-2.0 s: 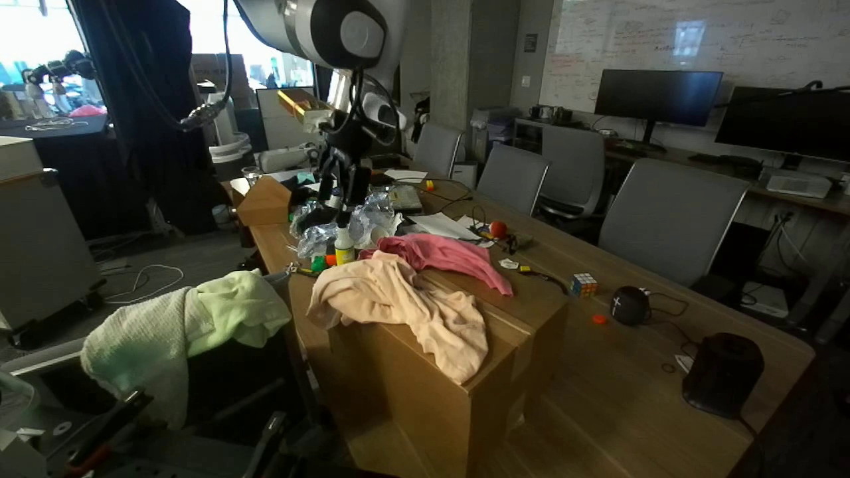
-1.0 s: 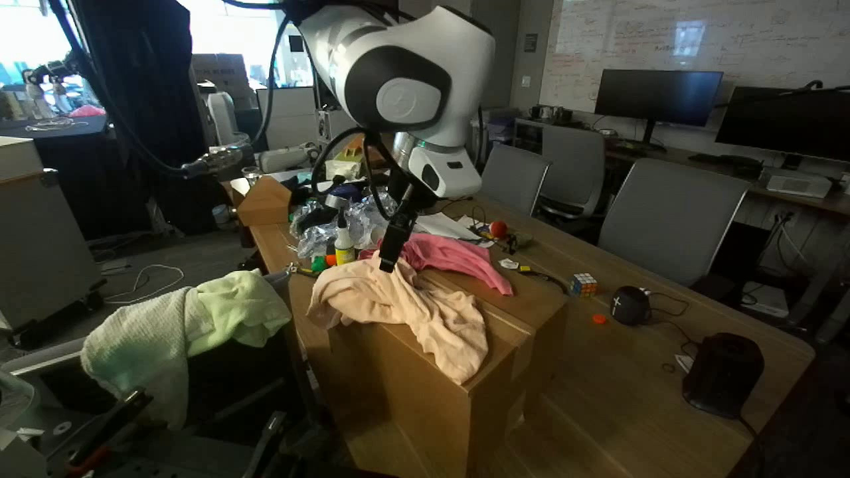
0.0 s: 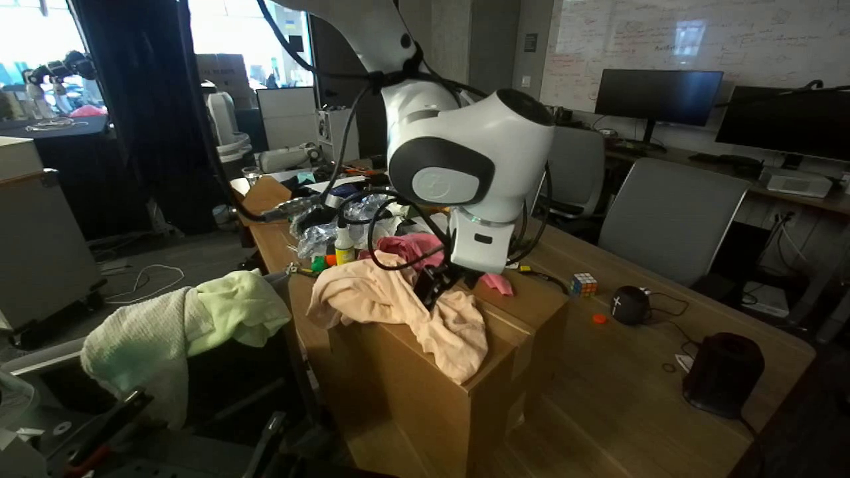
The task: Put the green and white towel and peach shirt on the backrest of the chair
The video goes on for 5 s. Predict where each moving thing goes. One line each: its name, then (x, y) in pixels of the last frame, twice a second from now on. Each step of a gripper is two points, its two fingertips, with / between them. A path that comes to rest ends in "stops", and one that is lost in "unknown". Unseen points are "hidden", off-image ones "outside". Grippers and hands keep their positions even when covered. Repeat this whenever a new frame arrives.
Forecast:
peach shirt: (404, 305) (404, 305) (403, 306) (400, 305) (395, 301) (391, 296) (386, 282) (386, 272) (377, 287) (318, 298) (259, 309)
gripper: (428, 306)/(465, 285) (438, 314)/(475, 300) (425, 346)/(461, 337) (423, 348)/(453, 342) (430, 346)/(439, 345) (439, 320)/(439, 320) (434, 265)/(434, 265) (414, 205)/(414, 205) (358, 147)/(358, 147) (258, 146)/(258, 146) (210, 190)/(210, 190)

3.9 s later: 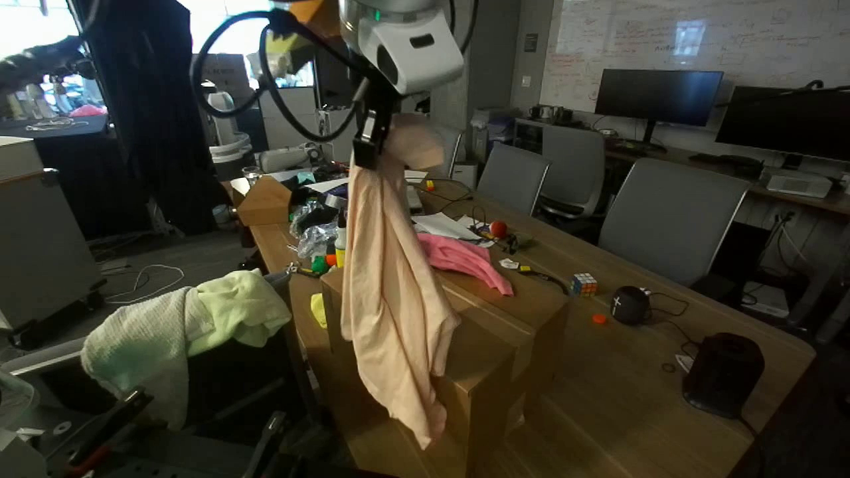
peach shirt: (393, 284) (334, 295) (274, 306) (218, 315) (204, 298) (190, 282) (194, 288) (195, 294) (198, 301) (201, 307) (207, 333)
gripper: (380, 158)/(380, 158) (283, 140)/(283, 140) (217, 179)/(217, 179) (193, 198)/(193, 198) (161, 159)/(161, 159) (156, 153)/(156, 153) (152, 162)/(152, 162) (161, 162)/(161, 162) (171, 174)/(171, 174) (181, 170)/(176, 170) (199, 163)/(166, 165)

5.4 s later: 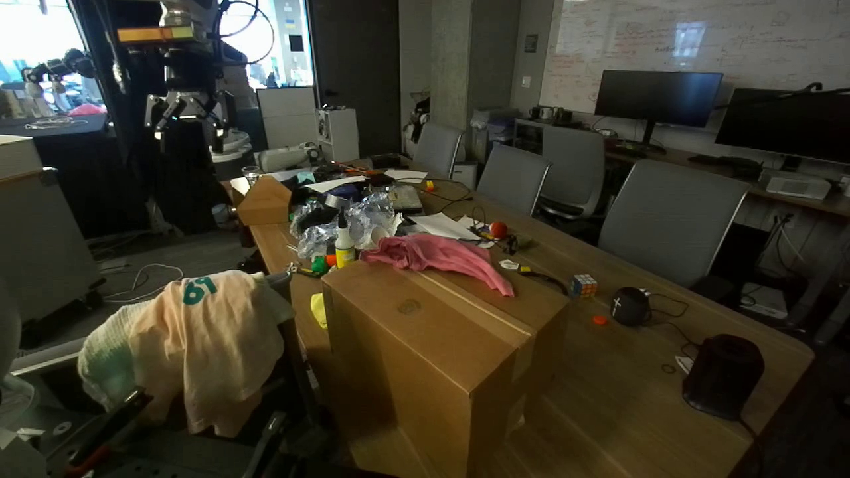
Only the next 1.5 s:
gripper: (218, 151)/(171, 154) (269, 140)/(231, 137) (305, 173)/(277, 160) (313, 245)/(299, 215)

